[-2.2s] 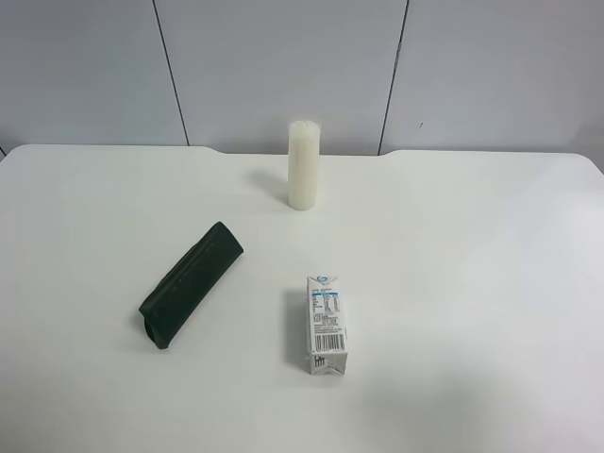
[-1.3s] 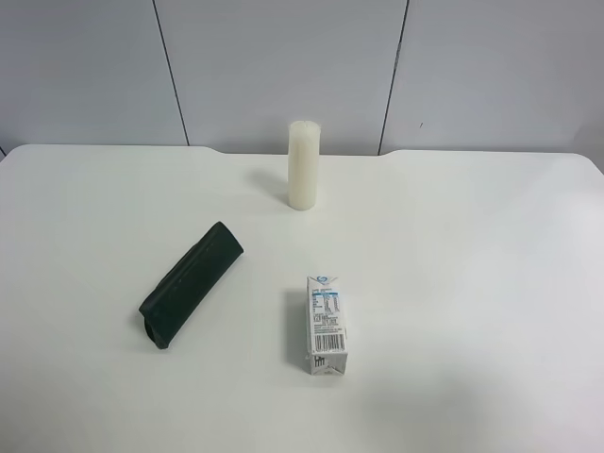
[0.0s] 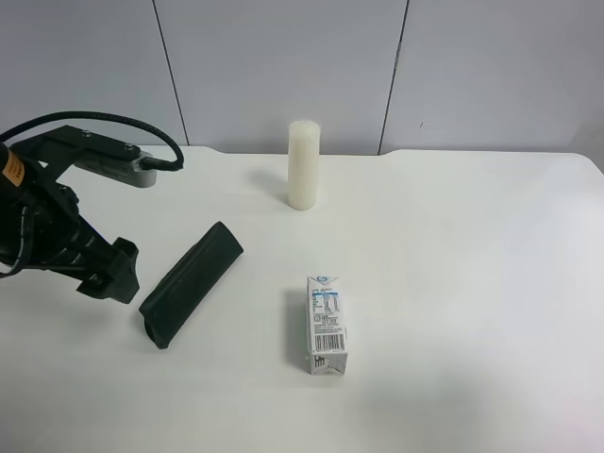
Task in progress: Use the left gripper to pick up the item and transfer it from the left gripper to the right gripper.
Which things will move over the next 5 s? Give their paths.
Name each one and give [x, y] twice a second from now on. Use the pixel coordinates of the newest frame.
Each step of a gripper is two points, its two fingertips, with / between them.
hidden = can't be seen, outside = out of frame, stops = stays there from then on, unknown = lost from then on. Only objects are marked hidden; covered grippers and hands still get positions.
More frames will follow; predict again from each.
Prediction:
black fabric pouch: [190, 285] [190, 285] [190, 285] [190, 285] [190, 285] [190, 285] [194, 287] [200, 263] [205, 219] [266, 214] [304, 219]
left gripper: [132, 297]/[87, 260] [176, 296]/[128, 260] [193, 309]/[143, 274] [193, 325]/[142, 291] [195, 335]/[144, 301] [188, 333]/[147, 306] [179, 327]/[152, 307] [173, 299]/[151, 278] [165, 255]/[145, 231] [218, 252]/[201, 222] [246, 256]/[234, 222]

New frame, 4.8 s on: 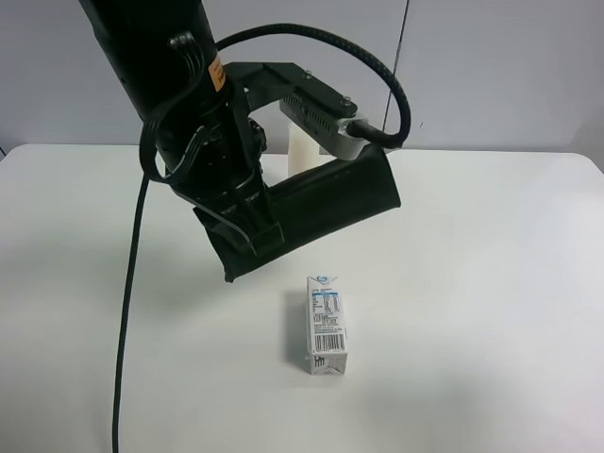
black fabric pouch: [300, 213] [309, 224] [311, 235] [311, 243] [319, 249] [337, 250] [355, 245] [358, 246] [355, 257] [350, 263] [349, 263]
left gripper: [247, 253]/[232, 220] [245, 258]/[237, 224] [247, 259]/[243, 225] [252, 255]/[249, 225] [259, 258]/[256, 227] [272, 260]/[269, 228] [288, 258]/[284, 226] [288, 259]/[284, 226] [284, 284]/[284, 207] [251, 264]/[253, 167] [189, 213]/[160, 108]
right gripper: outside outside outside outside [559, 195]/[522, 284] [470, 202]/[429, 292] [409, 214]/[370, 302] [397, 234]/[382, 269] [396, 239]/[385, 266] [396, 242]/[385, 270] [396, 243]/[385, 271]

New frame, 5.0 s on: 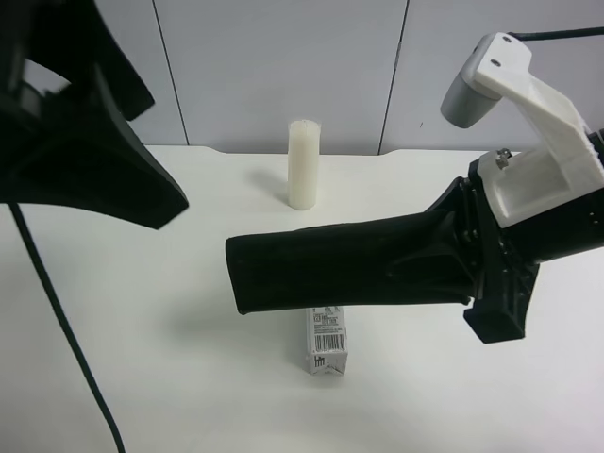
black fabric pouch: [349, 263] [349, 263] [349, 263] [348, 257] [358, 235] [398, 200] [440, 213] [440, 223] [434, 231] [452, 245] [456, 246]
left gripper: [184, 209]/[152, 103] [32, 231]/[22, 113] outside outside outside outside outside outside outside outside outside
right gripper: [396, 243]/[385, 271] [396, 243]/[385, 271] [396, 243]/[384, 270] [395, 237]/[383, 264] [404, 217]/[394, 242] [433, 190]/[424, 210] [464, 202]/[458, 221] [450, 211]/[444, 226] [440, 220]/[434, 235] [435, 223]/[423, 252] [434, 222]/[423, 254]

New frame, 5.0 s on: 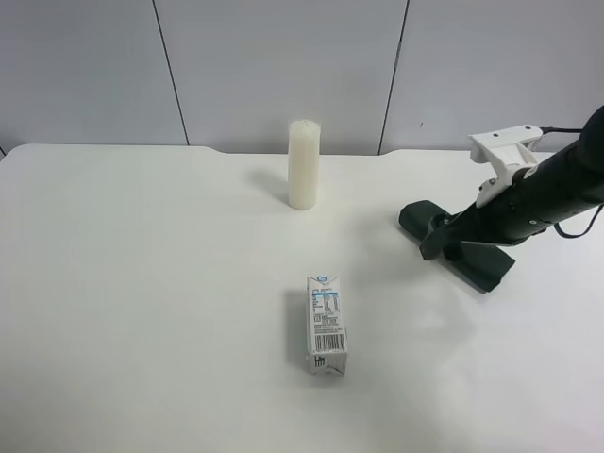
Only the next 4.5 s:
right gripper: [434, 222]/[423, 254] [540, 239]/[531, 270] [602, 250]/[596, 279] outside outside outside outside outside outside outside

